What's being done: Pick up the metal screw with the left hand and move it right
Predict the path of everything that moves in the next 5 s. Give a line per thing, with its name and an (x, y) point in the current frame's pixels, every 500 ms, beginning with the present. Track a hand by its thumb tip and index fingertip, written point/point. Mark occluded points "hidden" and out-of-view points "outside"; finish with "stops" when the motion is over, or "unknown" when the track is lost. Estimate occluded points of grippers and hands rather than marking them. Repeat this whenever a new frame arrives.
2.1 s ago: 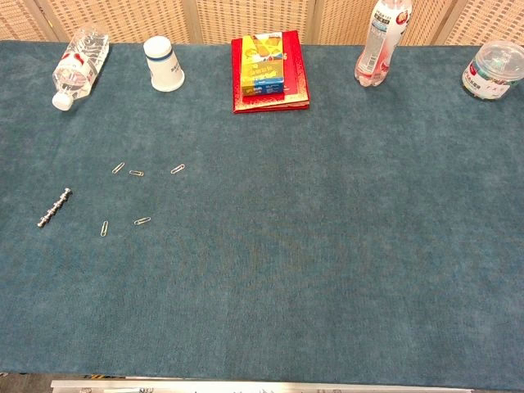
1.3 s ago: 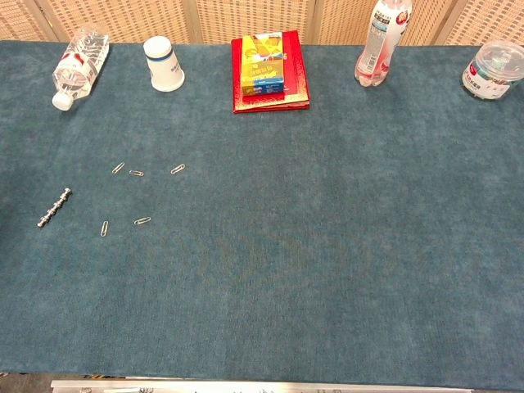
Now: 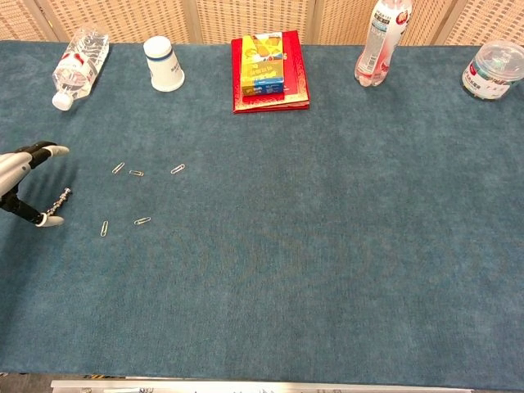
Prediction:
silver metal screw: (54, 207) (54, 207) (54, 205) (52, 204) (53, 201) (53, 196) (53, 192) stops
left robot hand: (63, 220)/(68, 151) (53, 220)/(56, 154) (46, 214)/(46, 148) (44, 214)/(45, 147) (41, 213)/(41, 147) (41, 203)/(41, 137) (45, 198)/(46, 131) (44, 201)/(44, 137) (47, 186)/(46, 122) (48, 179)/(48, 135) (47, 186)/(44, 161)

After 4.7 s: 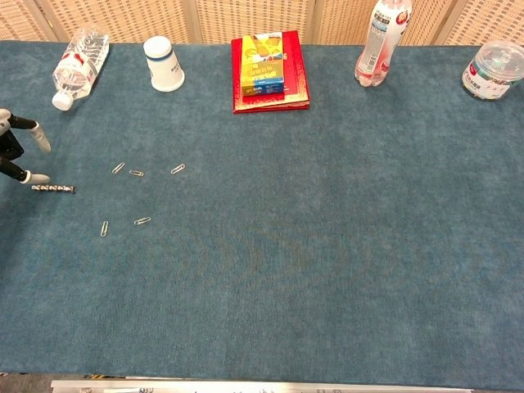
silver metal screw: (54, 188) (54, 188) (54, 188) (54, 188) (54, 188) (53, 185) (53, 180) (52, 174) (49, 168) (57, 157) (77, 155)
left robot hand: (49, 179)/(48, 151) (46, 190)/(42, 169) (45, 193)/(42, 174) (45, 194)/(42, 180) (44, 192)/(42, 182) (42, 191)/(38, 182) (41, 188)/(35, 182) (38, 182)/(32, 177) (35, 174)/(28, 169) (41, 162)/(35, 156) (62, 159)/(57, 153)

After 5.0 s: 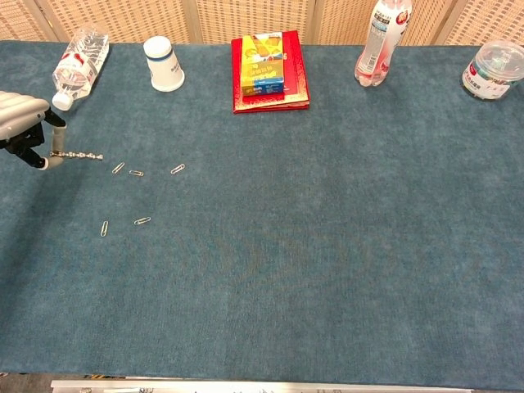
silver metal screw: (77, 155) (84, 164) (96, 165) (111, 165) (121, 162) (132, 161) (145, 161) (154, 163) (161, 165) (137, 158) (110, 169)
silver paper clip: (118, 168) (118, 168) (122, 162) (135, 162) (144, 159) (154, 159) (166, 160) (175, 161) (182, 163) (159, 157) (131, 165)
silver paper clip: (136, 173) (136, 173) (136, 173) (136, 172) (140, 168) (148, 167) (159, 168) (167, 169) (174, 171) (151, 165) (125, 174)
silver paper clip: (178, 169) (178, 169) (178, 169) (178, 169) (178, 169) (178, 169) (178, 169) (177, 168) (177, 168) (154, 161) (128, 170)
left robot hand: (62, 159)/(57, 153) (69, 168)/(65, 162) (81, 169)/(76, 162) (96, 169)/(91, 162) (107, 165)/(102, 158) (120, 163)/(115, 157) (134, 163)/(130, 157) (145, 164)/(141, 158) (152, 166)/(148, 160) (128, 160)/(124, 154) (100, 172)/(95, 165)

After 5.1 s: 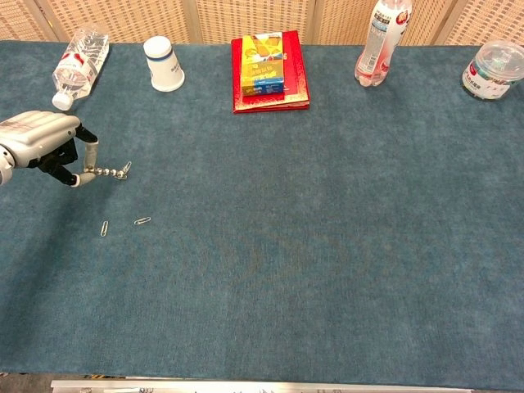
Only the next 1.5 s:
silver metal screw: (105, 172) (102, 183) (100, 189) (100, 189)
silver paper clip: (126, 168) (121, 175) (119, 179) (119, 179)
left robot hand: (94, 175)/(89, 169) (73, 193)/(80, 169) (61, 204)/(75, 170) outside

